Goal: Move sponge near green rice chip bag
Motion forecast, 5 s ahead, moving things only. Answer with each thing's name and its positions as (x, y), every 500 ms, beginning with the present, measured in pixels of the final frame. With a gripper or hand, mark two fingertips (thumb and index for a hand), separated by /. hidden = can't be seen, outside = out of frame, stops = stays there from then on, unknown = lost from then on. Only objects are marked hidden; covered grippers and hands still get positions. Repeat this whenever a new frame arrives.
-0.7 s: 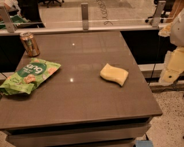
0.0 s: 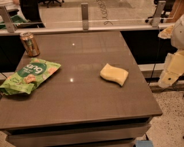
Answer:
yellow sponge: (114, 74) (114, 74) (114, 74) (114, 75) (113, 75) (113, 76) (109, 74) (96, 67) (82, 66) (70, 69) (64, 71)
robot gripper: (161, 86)/(159, 36) (144, 88)/(144, 44) (126, 90)/(130, 52) (121, 89)/(124, 58) (115, 87)/(118, 64) (112, 85)/(113, 69) (108, 82)/(109, 68) (95, 74)/(96, 61) (81, 74)/(83, 60) (70, 76)/(71, 62) (64, 79)/(65, 64)
human hand on the left: outside outside outside outside outside outside (55, 9)/(54, 11) (62, 12)/(61, 15) (74, 13)/(72, 15) (83, 12)/(82, 13) outside

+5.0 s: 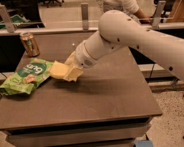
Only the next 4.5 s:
yellow sponge: (64, 71) (65, 70) (66, 69) (66, 69) (64, 67) (63, 66) stops
green rice chip bag: (30, 76) (30, 77) (29, 77) (28, 77) (27, 79) stops
robot gripper: (64, 79)/(65, 64) (65, 78)/(66, 64) (65, 77)/(67, 63) (65, 76)/(66, 62) (62, 74)/(64, 61) (62, 73)/(63, 60) (60, 72)/(63, 59) (62, 79)/(67, 51) (68, 81)/(76, 46) (80, 78)/(90, 42)
human hand on the left: outside outside outside outside outside outside (106, 7)/(102, 8) (83, 12)/(81, 14) (75, 12)/(73, 15) (68, 14)/(66, 17)
human hand on the right: (149, 22)/(152, 22) (154, 22)/(157, 22) (159, 22)/(162, 22) (162, 22)/(165, 21) (159, 22)/(162, 22) (160, 18)/(162, 20) outside (112, 13)/(113, 19) (100, 12)/(102, 21) (88, 15)/(89, 24)

